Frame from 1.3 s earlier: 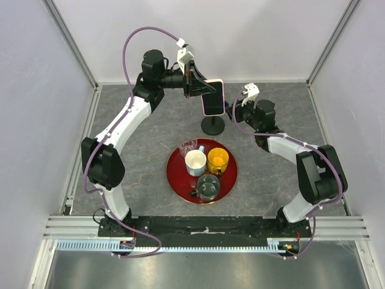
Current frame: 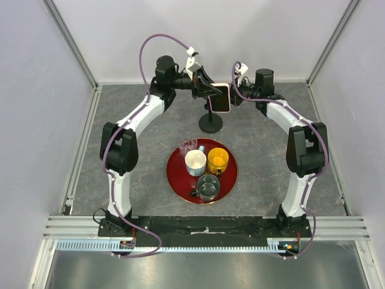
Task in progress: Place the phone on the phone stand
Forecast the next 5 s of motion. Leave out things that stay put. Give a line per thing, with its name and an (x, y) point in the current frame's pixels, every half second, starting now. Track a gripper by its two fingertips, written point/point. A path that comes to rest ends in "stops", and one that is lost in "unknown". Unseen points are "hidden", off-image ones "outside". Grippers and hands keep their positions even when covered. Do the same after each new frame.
phone in pink case: (220, 98) (225, 97) (228, 98) (225, 103) (219, 107) (212, 108) (215, 108) (203, 102) (200, 101) (198, 107) (199, 112)
black phone stand: (211, 116) (211, 115) (211, 115) (211, 117) (209, 119) (208, 120) (209, 119) (198, 113) (195, 113) (196, 119) (199, 123)
robot's left gripper: (223, 91)/(222, 92) (231, 90)/(231, 91) (230, 91)/(230, 92) (227, 96)/(227, 97) (224, 102)/(224, 102) (213, 100)/(213, 100) (215, 98)/(216, 98) (203, 87)/(204, 87) (205, 90)/(206, 91) (204, 102)/(204, 103) (204, 105)/(204, 106)
robot's right gripper: (221, 98)/(221, 98) (220, 98)/(220, 98) (221, 99)/(221, 99) (221, 99)/(221, 99) (222, 101)/(222, 101) (221, 102)/(221, 102) (225, 101)/(225, 101) (232, 110)/(235, 111) (229, 107)/(238, 105) (209, 111)/(216, 103) (200, 116)/(204, 107)

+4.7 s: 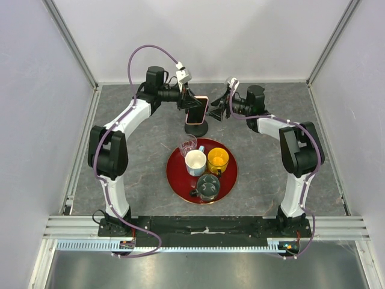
phone in pink case: (197, 110) (199, 112) (200, 113) (203, 112) (204, 110) (205, 110) (188, 100) (177, 90) (175, 87) stops
black phone stand: (196, 122) (199, 123) (200, 123) (202, 122) (203, 121) (203, 120) (188, 112) (179, 103) (178, 99) stops
robot's left gripper: (202, 103)/(203, 104) (204, 105)/(204, 105) (208, 108)/(208, 109) (209, 104)/(209, 105) (208, 102)/(208, 103) (208, 101)/(209, 102) (193, 90)/(194, 91) (180, 79)/(180, 80) (178, 74)/(179, 82) (158, 65)/(163, 73) (152, 94)/(159, 93)
robot's right gripper: (206, 114)/(210, 105) (200, 114)/(201, 109) (204, 116)/(208, 113) (212, 110)/(222, 105) (220, 112)/(230, 108) (220, 114)/(230, 110) (224, 114)/(236, 109) (222, 116)/(233, 110) (220, 117)/(233, 110) (228, 108)/(244, 107) (246, 121)/(265, 123)

